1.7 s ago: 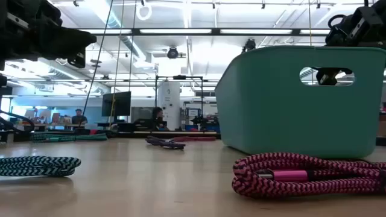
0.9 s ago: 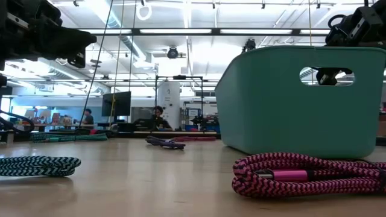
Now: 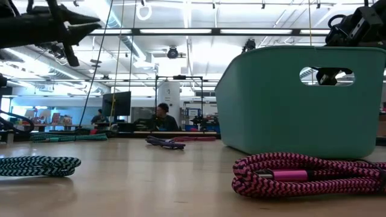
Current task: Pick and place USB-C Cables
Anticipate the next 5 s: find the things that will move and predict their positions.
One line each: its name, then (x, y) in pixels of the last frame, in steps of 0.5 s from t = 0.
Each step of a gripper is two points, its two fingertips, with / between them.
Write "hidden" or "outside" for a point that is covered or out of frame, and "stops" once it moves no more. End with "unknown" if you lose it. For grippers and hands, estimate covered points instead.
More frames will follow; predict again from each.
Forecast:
green plastic basket: (300, 102) (300, 102) (300, 102) (300, 102) (300, 102) (300, 102) (300, 102) (297, 101) (289, 100) stops
robot's left gripper: (102, 25)/(101, 21) (134, 40)/(134, 39) (157, 88)/(156, 87) (167, 135)/(155, 138) (158, 147)/(155, 147) (182, 62)/(182, 61) (263, 33)/(263, 31) (248, 102)/(249, 101) (245, 105)/(250, 101) (261, 37)/(268, 25) (202, 50)/(204, 48)

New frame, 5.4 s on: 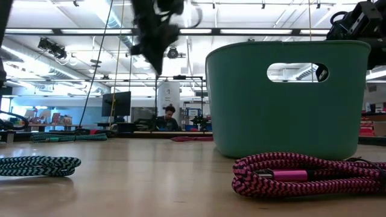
teal braided cable: (69, 137) (69, 137) (69, 137) (69, 137) (100, 113) (147, 74) hidden hidden hidden hidden hidden
robot's left gripper: (159, 76)/(160, 75) (94, 114)/(95, 114) (88, 124)/(99, 126) (88, 136)/(95, 139) (94, 140)/(94, 140) (171, 62)/(171, 62) (239, 2)/(239, 0) (255, 57)/(256, 56) (245, 70)/(249, 68) (247, 38)/(255, 29) (214, 13)/(219, 7)
robot's right gripper: (295, 53)/(295, 55) (301, 19)/(300, 20) (305, 9)/(304, 11) (307, 6)/(306, 8) (307, 6)/(306, 8) (304, 15)/(303, 17) (304, 15)/(304, 17) (305, 15)/(304, 17) (305, 15)/(304, 17) (302, 19)/(302, 19) (290, 22)/(290, 22)

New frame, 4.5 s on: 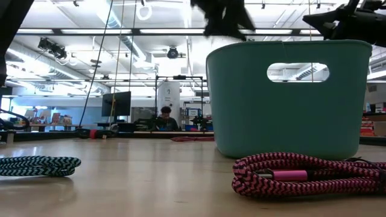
robot's left gripper: (247, 38)/(255, 29) (214, 13)/(219, 7) (182, 24)/(186, 19) (162, 42)/(165, 38) (163, 41)/(165, 38) (170, 34)/(173, 28) (171, 32)/(174, 26) (172, 32)/(174, 26) (157, 22)/(159, 15) (145, 12)/(146, 4) (140, 9)/(140, 0)
robot's right gripper: (302, 19)/(302, 19) (290, 22)/(290, 22) (300, 18)/(300, 18) outside outside outside outside outside/(305, 1) (231, 34)/(231, 36) (252, 84)/(250, 87) (254, 24)/(258, 38)

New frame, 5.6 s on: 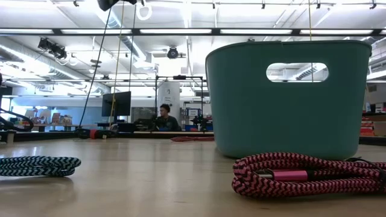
pink braided cable: (314, 175) (314, 175) (315, 176) (356, 8) (283, 16) hidden hidden hidden hidden hidden hidden
robot's left gripper: (135, 0)/outside (109, 19)/(107, 10) (106, 16)/(104, 8) (111, 12)/(109, 2) outside outside outside (92, 39)/(99, 33) (8, 61)/(23, 63) outside outside
robot's right gripper: outside outside/(336, 94) (358, 186)/(325, 173) outside (253, 33)/(253, 34) (258, 108)/(261, 110) (246, 70)/(252, 77) (260, 2)/(263, 11) (264, 8)/(265, 14) (270, 0)/(272, 8) outside

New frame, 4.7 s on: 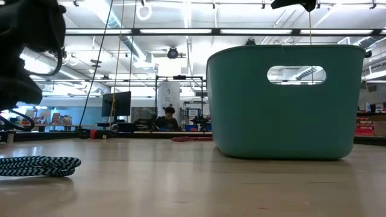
black-and-white braided cable: hidden (3, 140) (138, 59) (237, 28) (262, 80) (265, 89) hidden hidden hidden hidden hidden
teal braided cable: (35, 166) (35, 166) (35, 166) (35, 166) (35, 166) (35, 166) (35, 166) (35, 166) (35, 166) (38, 167) (48, 165)
robot's left gripper: outside outside (151, 49)/(152, 47) (261, 14)/(262, 12) (261, 84)/(262, 83) (262, 99)/(263, 97) (257, 63)/(263, 52) (162, 29)/(157, 18) (24, 99)/outside outside outside
robot's right gripper: (270, 0)/(271, 8) outside outside outside outside outside outside outside outside outside outside

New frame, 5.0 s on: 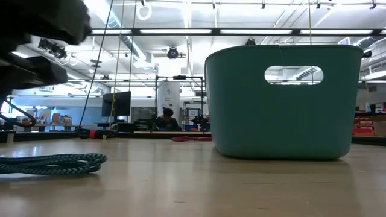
teal braided cable: (48, 165) (68, 51) (219, 12) (254, 57) (274, 93) hidden hidden hidden hidden hidden hidden
robot's left gripper: outside (88, 40)/(88, 40) (247, 6)/(247, 5) (258, 58)/(258, 57) (261, 96)/(261, 95) (259, 100)/(263, 92) (254, 14)/(259, 3) (213, 19)/(215, 13) (180, 32)/(181, 27) (161, 33)/(162, 29) (162, 33)/(162, 29)
robot's right gripper: outside outside outside outside outside outside outside (314, 8)/(314, 16) (289, 27)/(289, 37) (273, 72)/(278, 76) (287, 114)/(289, 115)

